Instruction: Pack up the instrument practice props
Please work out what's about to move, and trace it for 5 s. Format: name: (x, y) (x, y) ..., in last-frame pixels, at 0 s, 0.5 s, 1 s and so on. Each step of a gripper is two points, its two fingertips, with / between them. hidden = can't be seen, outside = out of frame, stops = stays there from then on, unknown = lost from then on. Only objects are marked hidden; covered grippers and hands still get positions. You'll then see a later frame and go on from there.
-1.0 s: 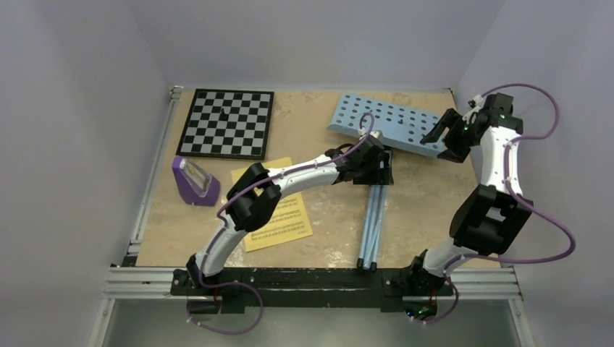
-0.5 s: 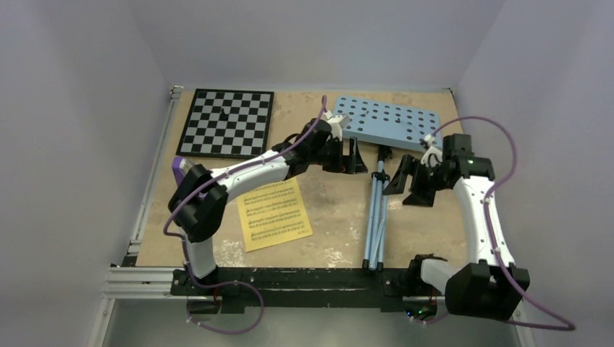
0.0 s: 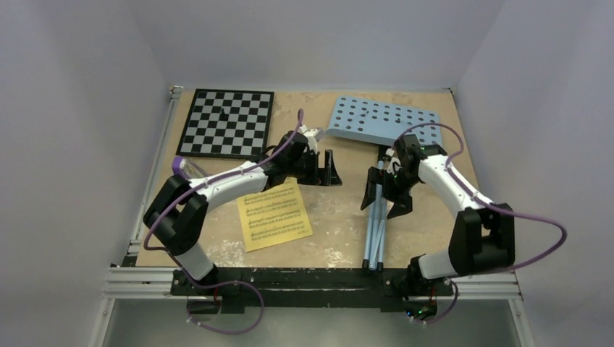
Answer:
light blue music stand: (383, 165) (383, 165) (371, 165) (335, 164) (329, 165) (327, 165) (324, 165) (342, 166) (345, 156) stops
black and white chessboard: (226, 124) (226, 124) (223, 123) (214, 123) stops
robot's left gripper: (321, 181)/(341, 183) (310, 164)/(329, 165) (297, 150)/(317, 154) (291, 149)/(311, 156) (291, 150)/(311, 156) (284, 140)/(305, 145) (264, 129)/(285, 132) (264, 131)/(286, 133) (267, 132)/(288, 134) (270, 131)/(291, 134) (267, 120)/(289, 128)
robot's right gripper: (362, 208)/(388, 217) (362, 212)/(384, 215) (366, 211)/(382, 212) (344, 212)/(356, 208) (348, 202)/(350, 202) (322, 205)/(344, 196) (329, 208)/(345, 203) (337, 206)/(352, 205) (343, 193)/(357, 191) (330, 190)/(356, 185) (343, 170)/(369, 161)

